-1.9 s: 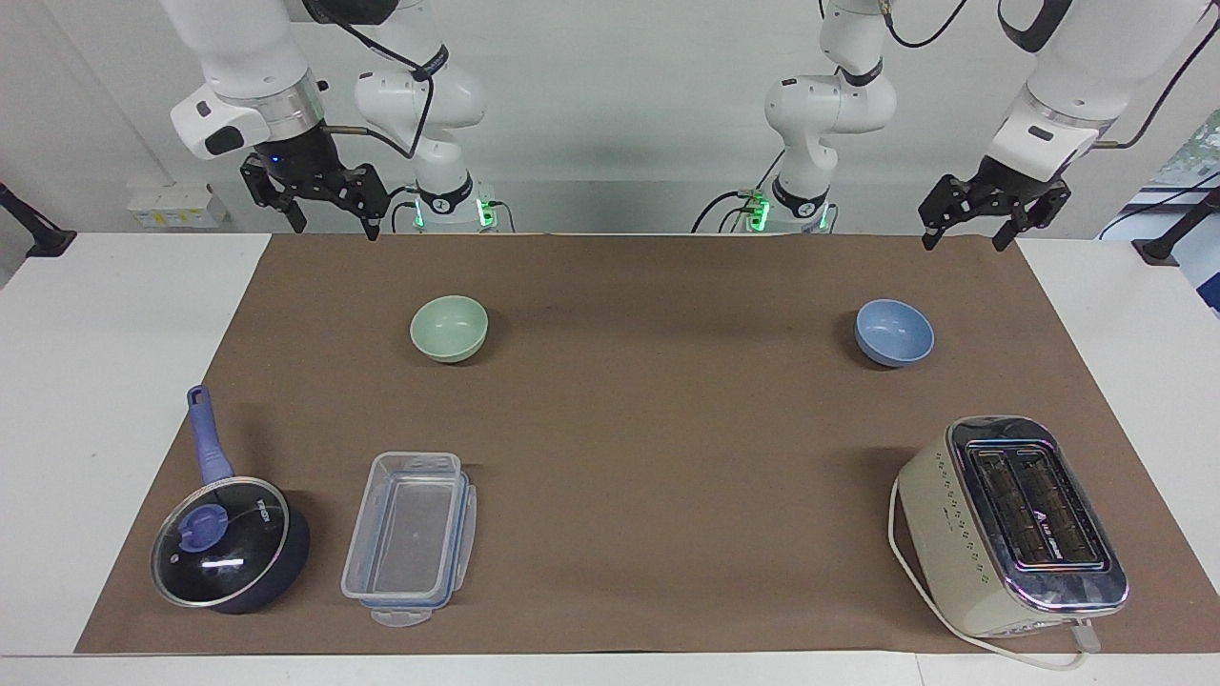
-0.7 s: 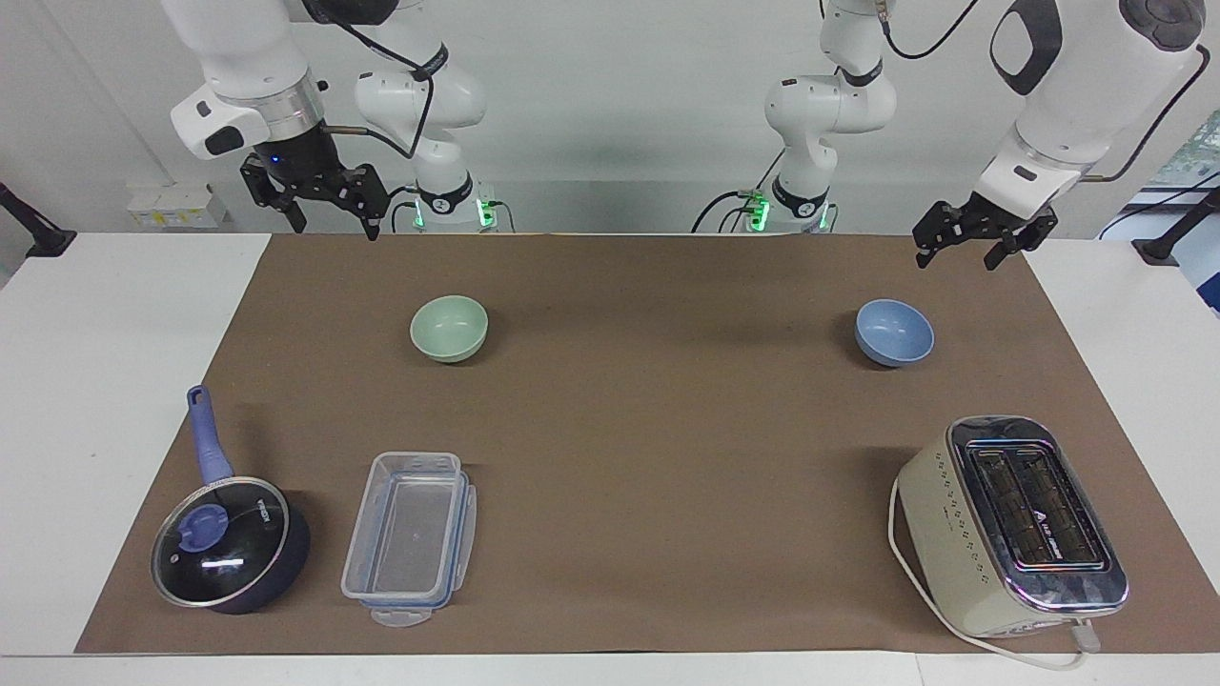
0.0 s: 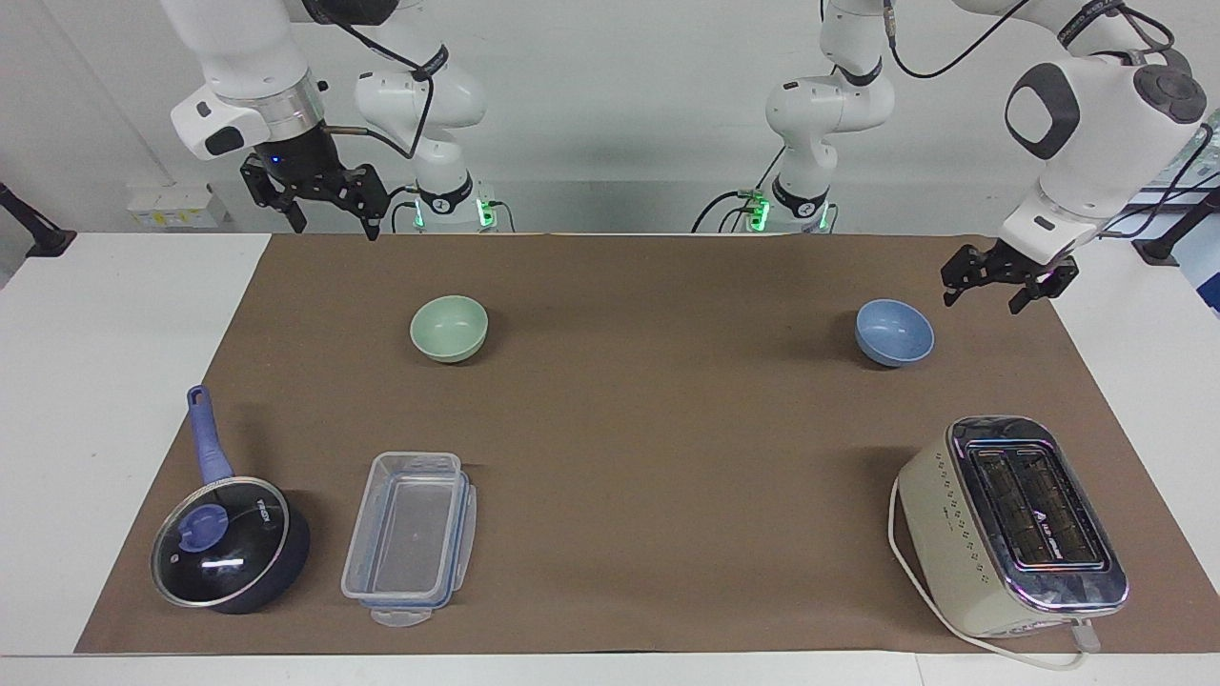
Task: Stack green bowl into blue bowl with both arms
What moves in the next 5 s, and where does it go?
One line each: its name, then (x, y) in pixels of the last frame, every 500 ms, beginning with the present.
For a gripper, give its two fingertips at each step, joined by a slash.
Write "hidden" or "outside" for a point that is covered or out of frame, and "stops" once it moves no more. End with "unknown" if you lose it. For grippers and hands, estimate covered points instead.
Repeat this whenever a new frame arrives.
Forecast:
blue bowl: (894, 333) (894, 333) (894, 333) (894, 333) (894, 333) (908, 324) (893, 322) (818, 332) (740, 331) (695, 328) (669, 326)
robot's left gripper: (954, 300)/(1016, 306) (948, 315)/(1005, 321) (928, 326)/(977, 332) (908, 331)/(948, 338) (919, 337)/(923, 338) (937, 332)/(940, 333) (934, 328)/(937, 329) (859, 338)/(862, 338) (753, 337)/(756, 337) (695, 331)/(699, 331) (692, 328)/(732, 327)

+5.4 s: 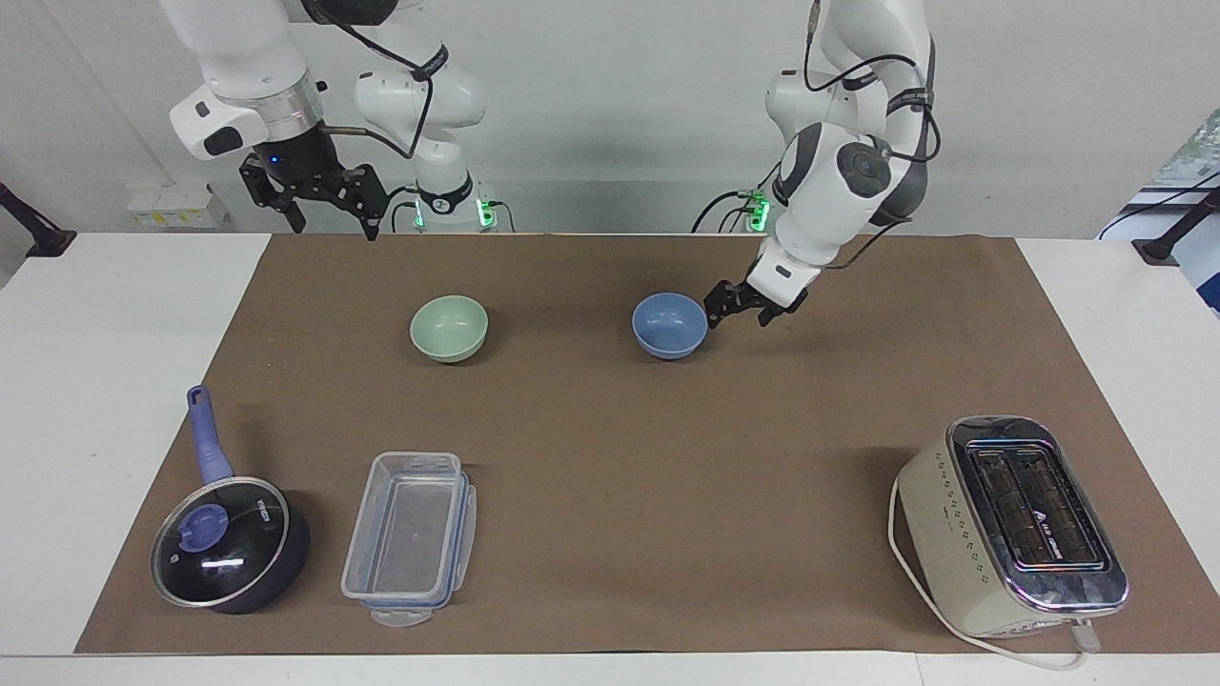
green bowl: (448, 330) (448, 330) (448, 330) (448, 330) (448, 330) (448, 330) (448, 330) (453, 327) (465, 320) (541, 303) (616, 293)
robot's left gripper: (736, 330)/(784, 327) (838, 324)/(893, 326) (916, 309)/(976, 312) (940, 293)/(1001, 292) (923, 275)/(987, 272) (925, 266)/(989, 264) stops
robot's right gripper: (303, 227)/(371, 234) (303, 227)/(371, 234) (319, 241)/(384, 248) (359, 288)/(415, 292) (376, 322)/(427, 321) (388, 333)/(436, 329) (390, 337)/(431, 334) (411, 339)/(422, 338) (430, 327)/(432, 327) (507, 306)/(509, 306) (574, 296)/(576, 296)

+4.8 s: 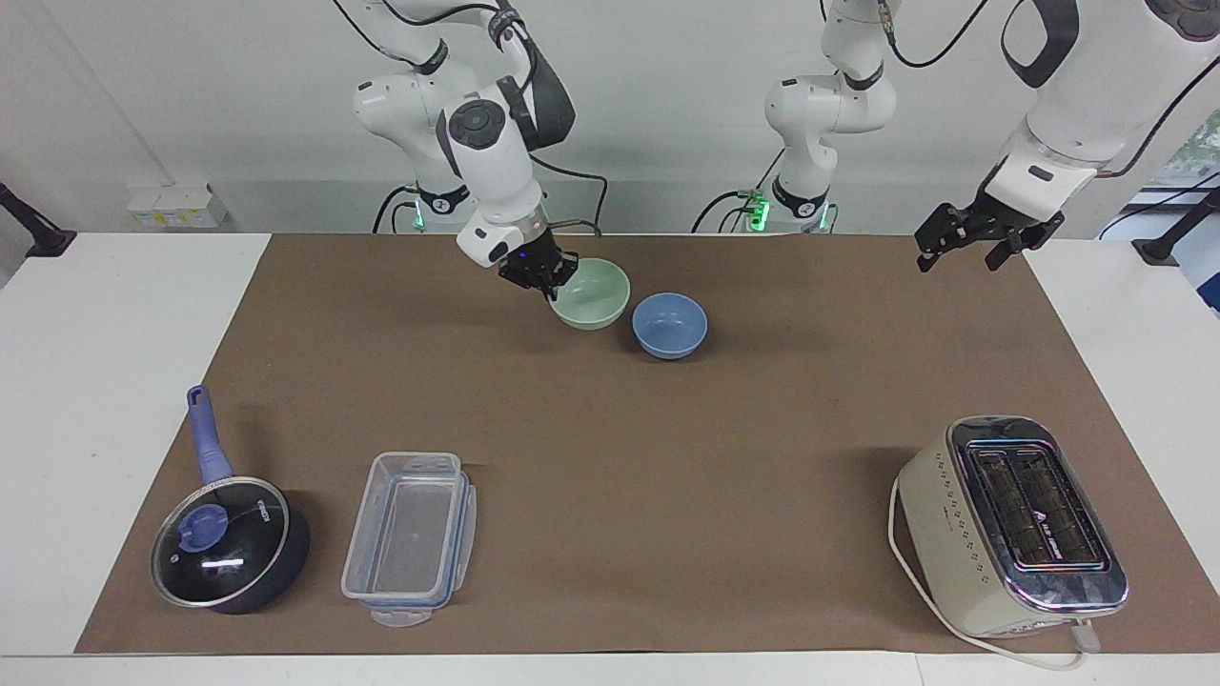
green bowl: (589, 293) (653, 293) (674, 304) (671, 307) (671, 310) stops
robot's right gripper: (549, 297)/(551, 297) (615, 300)/(617, 300) (639, 311)/(641, 310) (635, 312)/(637, 312) (636, 315)/(638, 315) (635, 320)/(637, 319) (629, 321)/(643, 318) (618, 319)/(645, 315) (518, 321)/(571, 321) (393, 328)/(448, 330) (293, 275)/(356, 279)

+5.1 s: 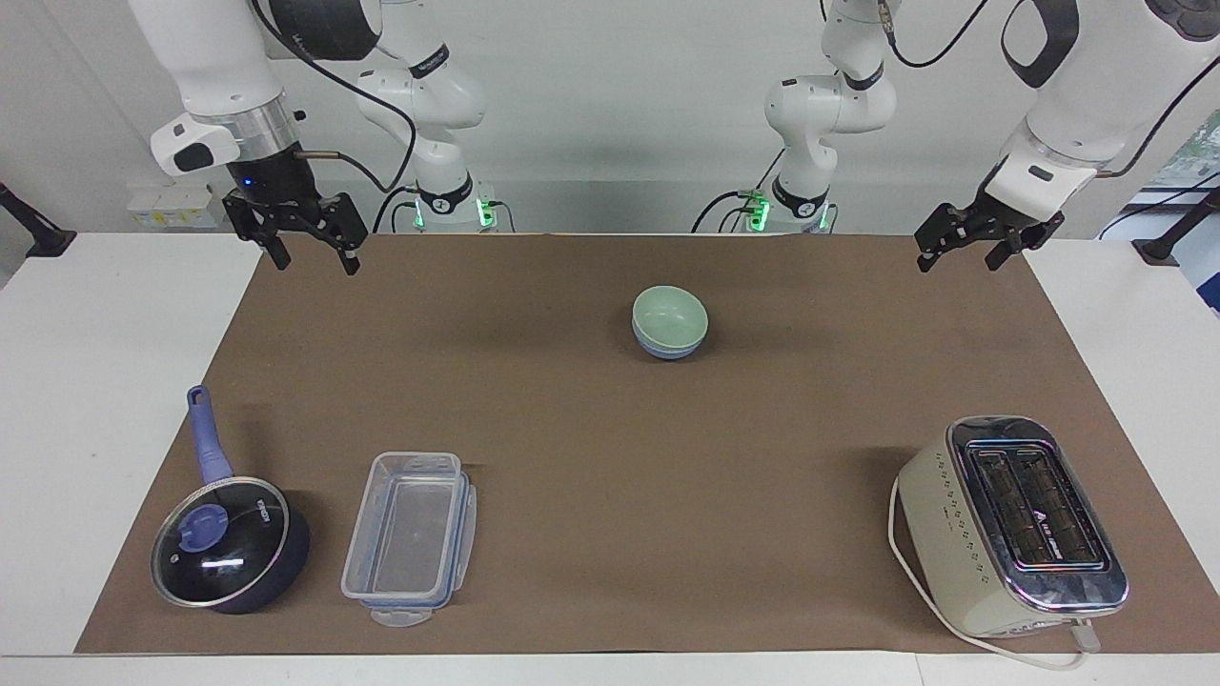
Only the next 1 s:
robot's right gripper: (288, 266)/(352, 271) (271, 240)/(341, 248) (282, 231)/(352, 239)

